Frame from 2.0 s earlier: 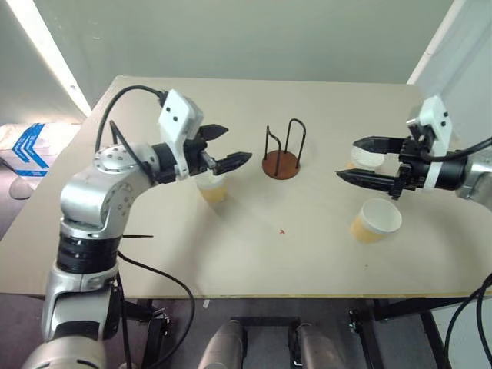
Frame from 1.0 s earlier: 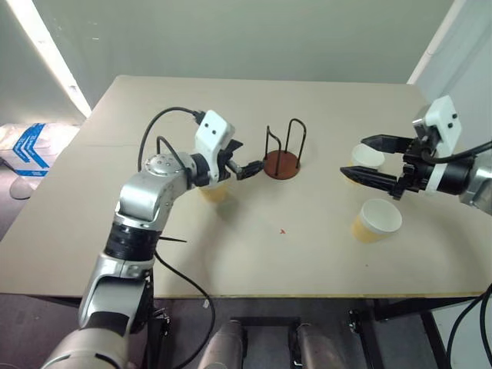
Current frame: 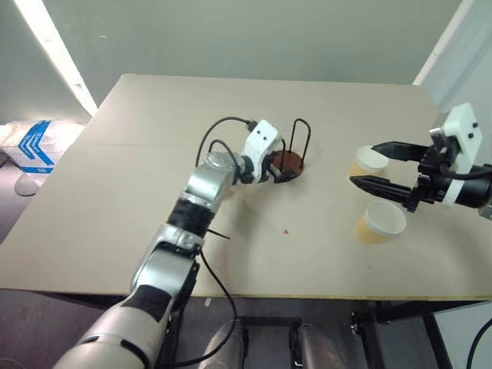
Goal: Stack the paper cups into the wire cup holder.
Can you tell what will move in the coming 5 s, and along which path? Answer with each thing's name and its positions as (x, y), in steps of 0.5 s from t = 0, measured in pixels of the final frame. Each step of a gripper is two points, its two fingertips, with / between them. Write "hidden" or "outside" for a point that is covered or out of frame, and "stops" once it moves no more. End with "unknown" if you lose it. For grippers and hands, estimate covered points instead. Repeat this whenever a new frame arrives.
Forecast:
wire cup holder with wooden base: (284, 153) (291, 153) (291, 151) (314, 204) (302, 222) (296, 221) stops
yellow and white paper cup: (367, 164) (367, 164) (367, 164) (367, 164) (367, 164) (367, 164) (367, 164) (366, 161) (364, 153) (362, 145) (326, 154)
left gripper: (278, 153)/(297, 174) (297, 149)/(313, 162) (297, 148)/(300, 151) (314, 203)/(316, 207) (307, 221)/(308, 224) (280, 202)/(284, 227) (257, 166)/(266, 197) (253, 142)/(265, 174) (247, 150)/(258, 181) (241, 157)/(252, 188) (241, 162)/(250, 194)
right gripper: (371, 148)/(349, 178) (373, 150)/(350, 180) (375, 150)/(351, 180) (401, 171)/(378, 206) (409, 170)/(386, 208) (404, 159)/(382, 195) (395, 142)/(377, 176) (370, 140)/(357, 167) (365, 143)/(355, 163) (360, 146)/(353, 158) (323, 163)/(319, 173)

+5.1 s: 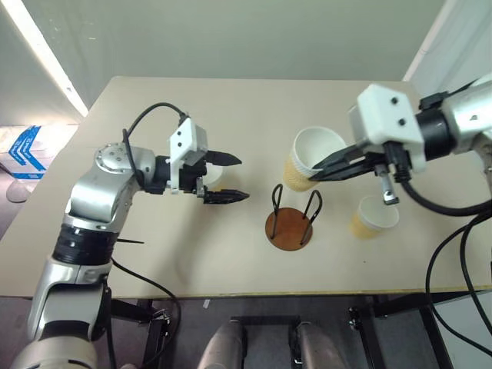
yellow and white paper cup: (314, 158) (303, 192) (294, 215) stops
yellow and white paper cup: (210, 181) (210, 181) (210, 181) (210, 181) (210, 181) (210, 180) (216, 173) (241, 157) (273, 152) (311, 175) (309, 191)
left gripper: (242, 162)/(250, 195) (244, 163)/(251, 196) (243, 163)/(251, 195) (230, 164)/(236, 197) (214, 167)/(217, 200) (207, 174)/(210, 198) (220, 182)/(223, 188) (242, 167)/(247, 176) (271, 161)/(277, 172) (307, 182)/(311, 194) (313, 188)/(307, 203)
right gripper: (311, 168)/(307, 179) (302, 188)/(303, 206) (294, 179)/(302, 219) (313, 160)/(314, 205) (330, 151)/(326, 196) (339, 146)/(332, 190) (340, 154)/(332, 196) (349, 171)/(340, 213) (351, 176)/(340, 221) (366, 180)/(347, 223) (381, 179)/(360, 221)

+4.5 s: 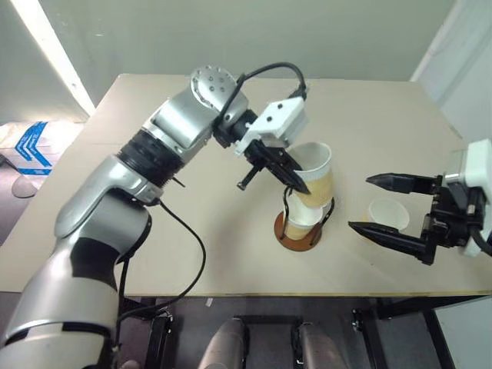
yellow and white paper cup: (311, 175) (309, 191) (307, 207) (304, 213) (301, 211) (301, 211) (301, 211) (301, 211) (299, 212) (294, 213) (294, 213)
yellow and white paper cup: (378, 220) (378, 220) (378, 220) (378, 220) (378, 220) (378, 220) (378, 221) (353, 156) (311, 182) (306, 196) (298, 206)
left gripper: (307, 182)/(311, 194) (313, 188)/(307, 203) (320, 193)/(304, 213) (310, 175)/(292, 206) (271, 141)/(271, 176) (259, 144)/(270, 176) (259, 153)/(271, 184) (244, 182)/(248, 214) stops
right gripper: (366, 180)/(347, 223) (381, 179)/(360, 221) (396, 177)/(372, 219) (402, 184)/(379, 224) (401, 203)/(385, 238) (385, 214)/(376, 247) (374, 228)/(369, 234) (351, 171)/(346, 181) (312, 194)/(310, 203) (307, 202)/(308, 214) (293, 189)/(302, 218)

